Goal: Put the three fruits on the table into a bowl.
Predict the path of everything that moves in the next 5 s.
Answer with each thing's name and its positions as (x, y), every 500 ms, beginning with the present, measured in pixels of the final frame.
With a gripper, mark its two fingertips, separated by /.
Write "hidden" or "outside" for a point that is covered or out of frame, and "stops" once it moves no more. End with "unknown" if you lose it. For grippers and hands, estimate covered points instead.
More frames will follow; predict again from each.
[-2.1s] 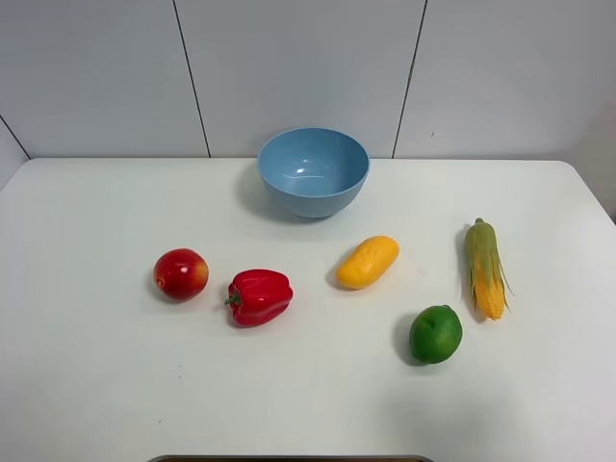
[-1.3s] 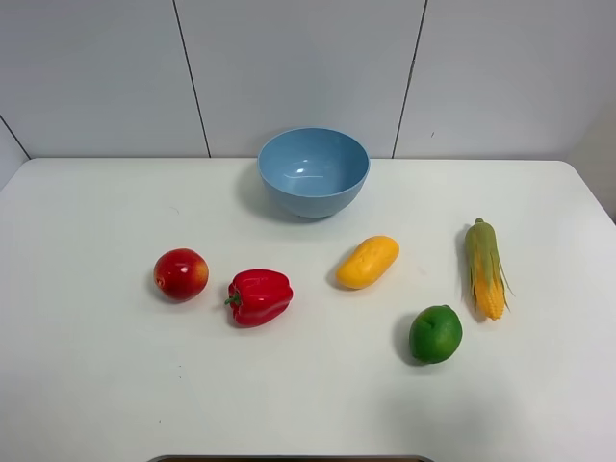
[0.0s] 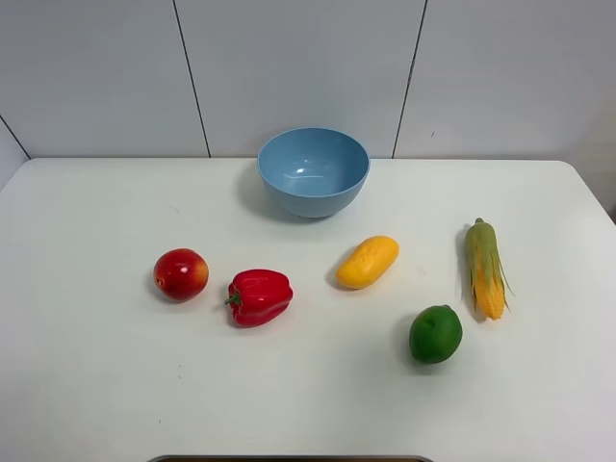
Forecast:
black robot gripper: outside (568, 219)/(614, 236) (456, 235)/(551, 249) (452, 271)/(542, 290) (435, 296)/(521, 316) (413, 313)/(494, 331) (411, 326)/(491, 342) (406, 329)/(483, 340) (403, 335)/(478, 342) stops

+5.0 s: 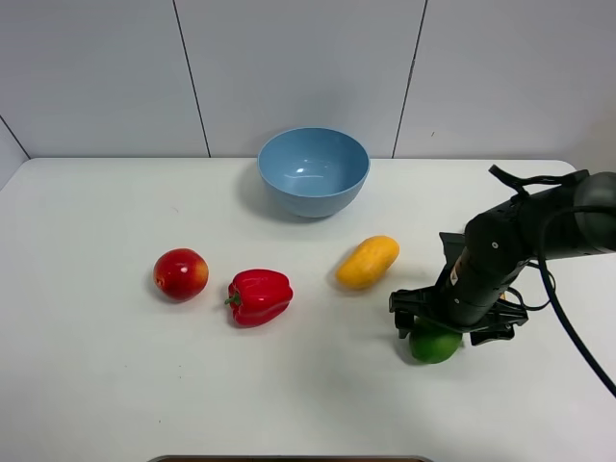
green lime: (435, 334) (440, 335) (442, 335) (443, 334) (446, 331) (458, 314) (488, 261) (525, 198) (519, 122) (434, 61) (358, 69)
black robot gripper: (403, 335)/(475, 342) (414, 336)/(469, 339) (416, 336)/(469, 339) (417, 336)/(470, 338) (419, 334)/(473, 335) (429, 317)/(486, 318) (456, 264)/(510, 272) (488, 201)/(537, 218) (481, 124)/(524, 149) (407, 59)/(430, 86) (336, 54)/(347, 84)

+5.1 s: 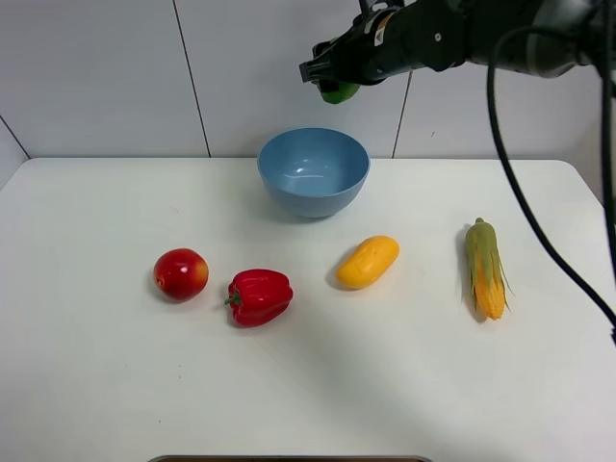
green lime: (341, 75) (323, 122) (318, 162) (315, 173) (315, 176) (314, 177) stops
black robot gripper: (320, 56)/(327, 87) (302, 106)/(311, 132) (298, 148)/(305, 171) (297, 159)/(302, 181) (294, 161)/(300, 183) (289, 160)/(296, 185) (288, 150)/(295, 175) (294, 102)/(304, 131) (308, 29)/(319, 64) (325, 2)/(332, 21) (387, 47)/(385, 79)

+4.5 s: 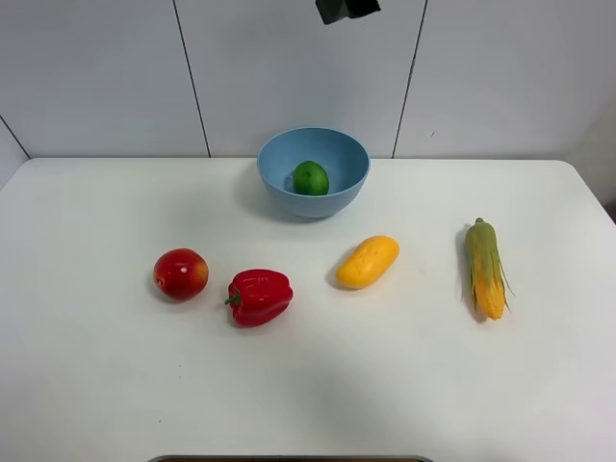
black robot gripper: (322, 0)/(330, 18) (385, 45)/(383, 77) (390, 98)/(387, 133) (363, 157)/(366, 186) (417, 204)/(422, 233) (413, 210)/(423, 239) (393, 214)/(408, 244) (376, 227)/(395, 261) (368, 239)/(389, 275) (366, 247)/(387, 284) (364, 254)/(385, 294)

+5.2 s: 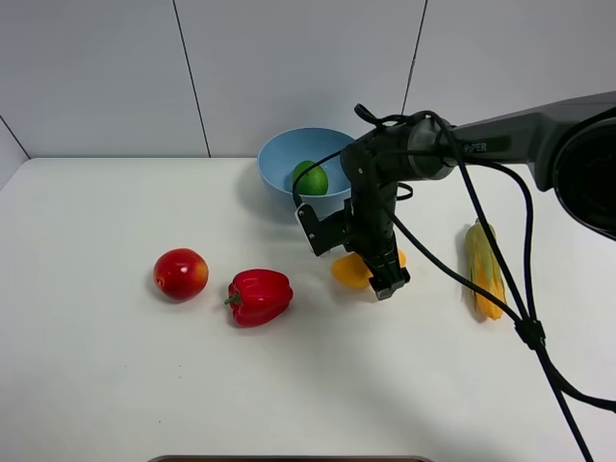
yellow mango: (369, 267) (369, 268) (369, 268) (372, 268) (375, 269) (375, 266) (375, 246) (379, 200) (353, 128) (324, 114) (306, 117)
black robot gripper: (362, 255)/(383, 295) (361, 258)/(382, 301) (363, 260)/(380, 299) (367, 262)/(381, 294) (370, 263)/(381, 291) (369, 260)/(381, 288) (369, 241)/(381, 269) (371, 196)/(379, 226) (345, 127)/(341, 157) (307, 117)/(308, 141) (285, 124)/(288, 145)

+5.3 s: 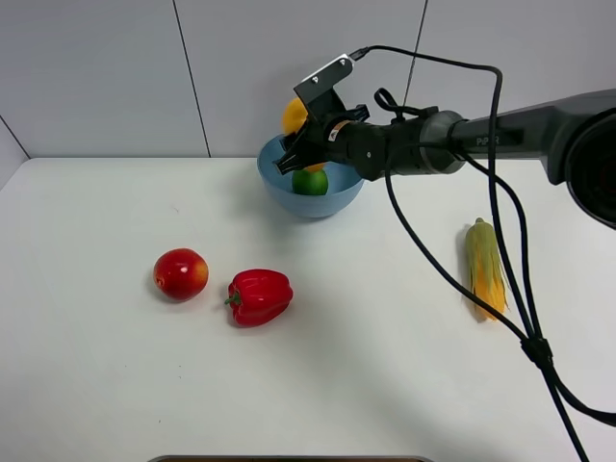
yellow mango: (304, 135) (304, 155) (303, 176) (303, 187) stops
black robot gripper: (286, 142)/(288, 163) (283, 146)/(289, 168) (281, 150)/(290, 174) (278, 148)/(289, 173) (275, 103)/(289, 132) outside outside outside outside outside outside

